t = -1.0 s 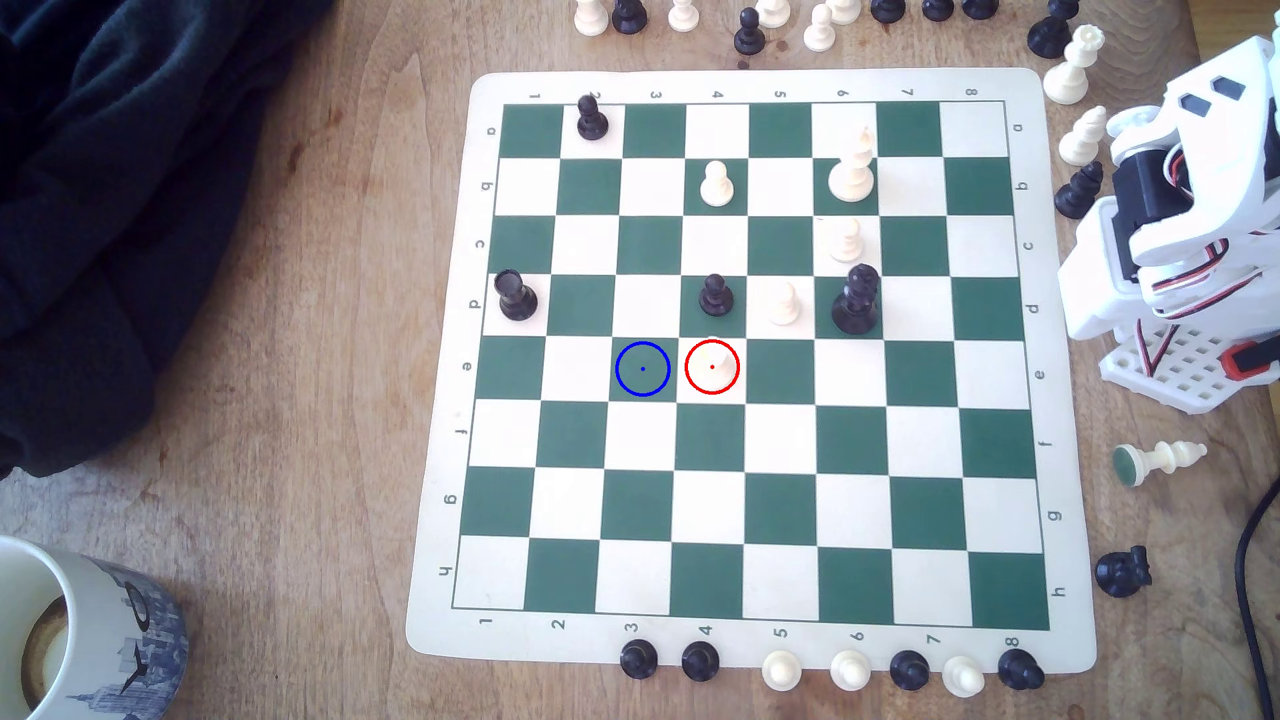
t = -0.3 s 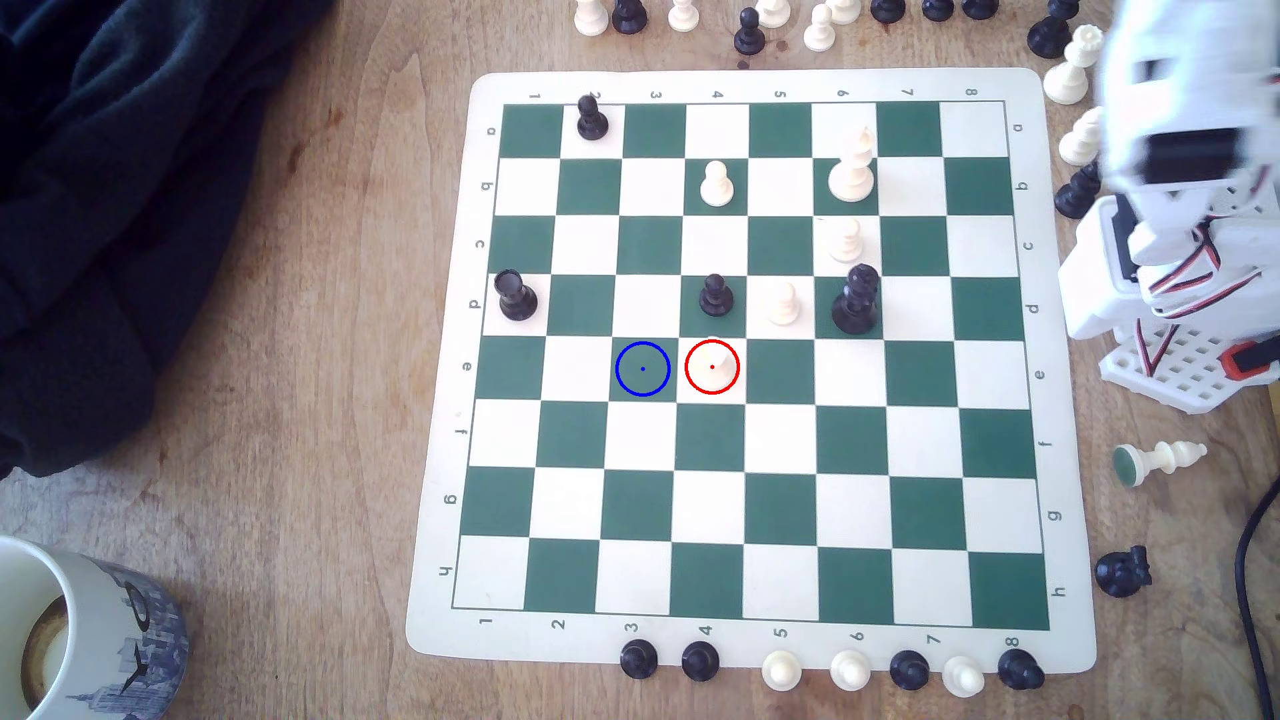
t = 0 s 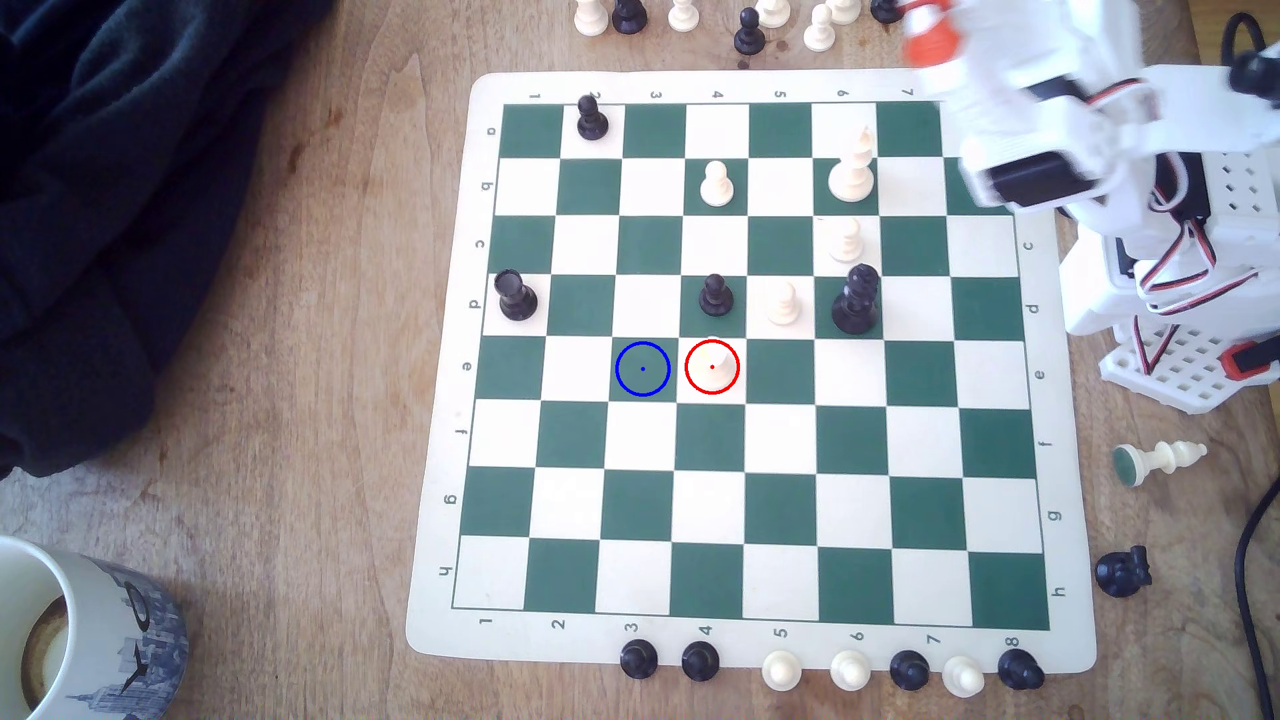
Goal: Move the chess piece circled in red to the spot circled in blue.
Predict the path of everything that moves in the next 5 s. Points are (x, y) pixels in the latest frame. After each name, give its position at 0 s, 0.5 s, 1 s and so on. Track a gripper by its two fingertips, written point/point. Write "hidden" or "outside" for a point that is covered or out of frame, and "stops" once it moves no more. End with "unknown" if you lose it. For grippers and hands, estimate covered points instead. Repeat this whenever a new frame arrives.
gripper: (869, 56)/(869, 55) (754, 203)/(754, 202) (756, 296)/(755, 287) (730, 343)/(725, 307) (724, 365)/(720, 330) (717, 364)/(714, 330) (706, 370)/(703, 335) (708, 374)/(705, 339) (705, 382)/(702, 354) (700, 388)/(698, 369) (708, 387)/(706, 370)

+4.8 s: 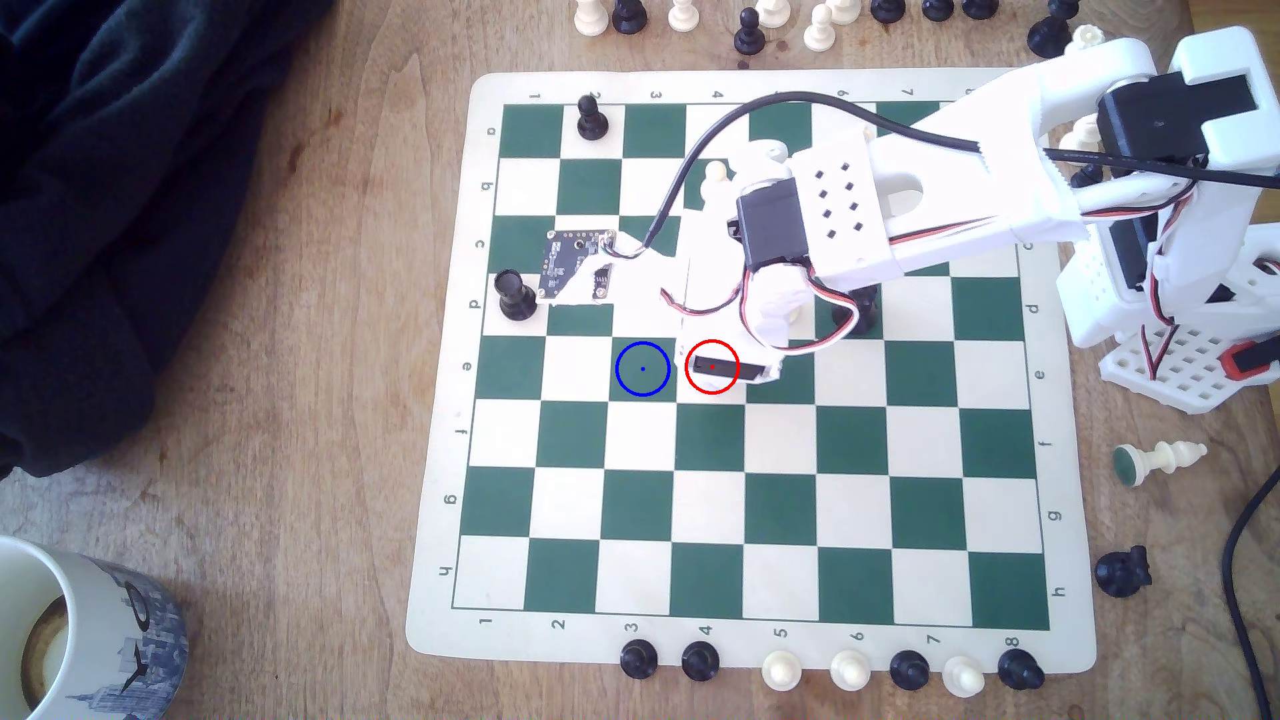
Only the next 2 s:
gripper: (700, 388)/(699, 371) (704, 375)/(702, 358) (646, 383)/(645, 366) stops

